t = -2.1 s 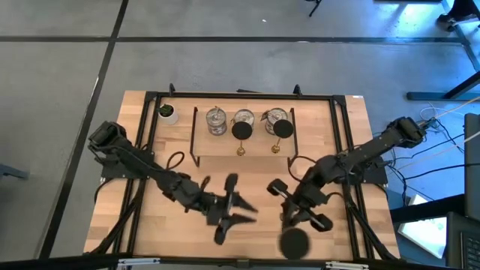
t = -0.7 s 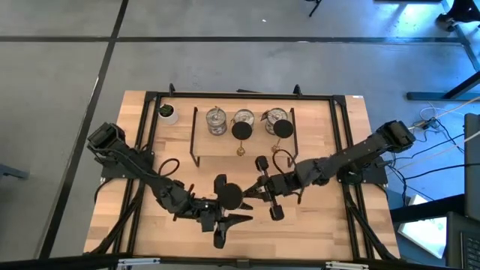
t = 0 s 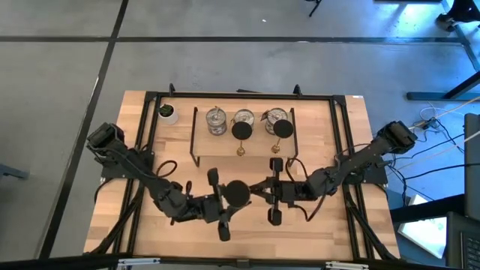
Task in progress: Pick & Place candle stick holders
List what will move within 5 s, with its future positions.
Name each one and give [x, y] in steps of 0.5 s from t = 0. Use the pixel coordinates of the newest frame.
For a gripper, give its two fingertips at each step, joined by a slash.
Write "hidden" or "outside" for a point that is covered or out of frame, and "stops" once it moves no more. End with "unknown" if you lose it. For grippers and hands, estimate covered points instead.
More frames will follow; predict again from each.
black and gold candlestick holder: [247, 193] [246, 196] [246, 198] [243, 195] [229, 180] [217, 173] [211, 166] [208, 149] [213, 137] stops
robot's left gripper: [250, 192]/[252, 200] [248, 185]/[250, 192] [253, 188]/[255, 195] [253, 193]/[253, 194] [240, 177]/[241, 178] [221, 162]/[222, 163] [214, 164]/[215, 165] [215, 148]/[215, 148] [218, 137]/[218, 137] [216, 139]/[217, 139] [218, 134]/[218, 134]
robot's right gripper: [246, 191]/[246, 189] [246, 194]/[246, 192] [244, 193]/[244, 191] [244, 192]/[244, 190] [241, 188]/[243, 175] [260, 206]/[258, 190] [283, 194]/[279, 180] [293, 197]/[288, 183] stops

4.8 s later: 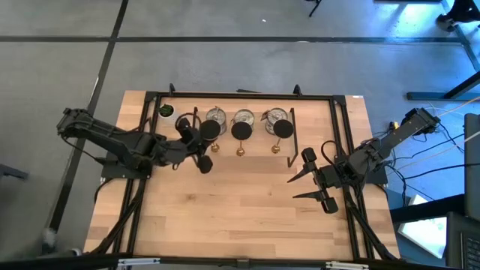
robot's left gripper: [217, 136]/[217, 137] [217, 135]/[218, 135] [219, 137]/[219, 138] [218, 137]/[219, 138] [218, 138]/[219, 140] [217, 138]/[220, 143] [213, 137]/[217, 144] [207, 150]/[210, 158] [212, 177]/[214, 186] [219, 174]/[223, 181] [226, 175]/[231, 181]
robot's right gripper: [293, 197]/[288, 183] [293, 197]/[288, 183] [293, 197]/[288, 183] [293, 197]/[288, 183] [293, 197]/[288, 183] [293, 197]/[288, 183] [293, 197]/[288, 183] [293, 197]/[288, 183] [298, 209]/[290, 195] [288, 228]/[279, 216] [280, 219]/[274, 206]

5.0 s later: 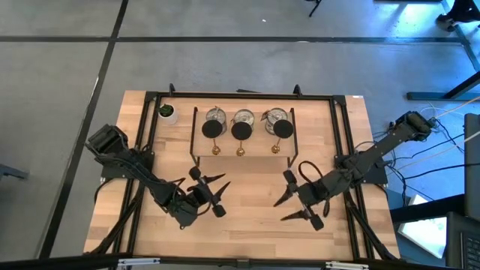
robot's left gripper: [226, 175]/[231, 181] [230, 168]/[235, 174] [238, 187]/[241, 191] [263, 193]/[266, 196] [263, 196]/[263, 196] [256, 213]/[256, 213] [250, 199]/[250, 199] [239, 176]/[239, 176] [253, 172]/[253, 172] [251, 178]/[251, 178] [248, 202]/[248, 202]
robot's right gripper: [280, 219]/[274, 206] [294, 227]/[283, 216] [323, 244]/[309, 238] [332, 232]/[319, 224] [339, 234]/[326, 227] [341, 235]/[328, 229] [339, 234]/[327, 228] [339, 234]/[327, 228] [339, 234]/[326, 227] stops

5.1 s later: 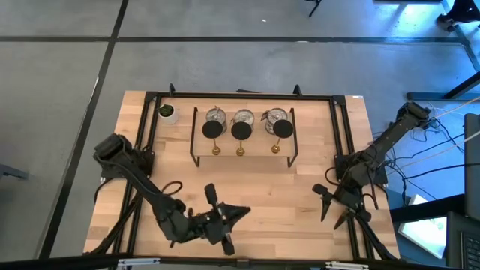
robot's left gripper: [250, 207]/[250, 208] [244, 202]/[244, 202] [230, 207]/[230, 207] [229, 207]/[229, 207] [229, 207]/[229, 207] [229, 207]/[229, 207] [226, 207]/[226, 207] stops
robot's right gripper: [334, 230]/[322, 222] [325, 222]/[314, 212] [318, 208]/[309, 198] [311, 190]/[304, 179] [307, 178]/[301, 167] [301, 166]/[297, 154] [300, 156]/[299, 145] [300, 156]/[299, 146] [299, 148]/[299, 144] stops

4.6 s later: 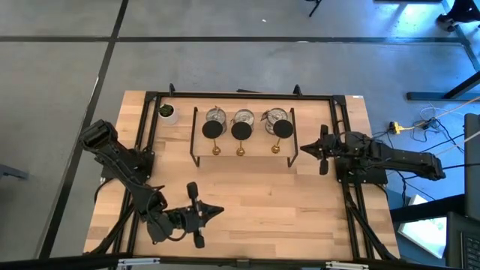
robot's left gripper: [224, 209]/[224, 209] [224, 210]/[224, 210] [224, 210]/[224, 210] [218, 203]/[218, 203] [199, 186]/[199, 186] [193, 178]/[193, 178] [197, 178]/[197, 178] [196, 178]/[196, 178] [195, 175]/[195, 175] [188, 177]/[188, 177] [187, 176]/[187, 176]

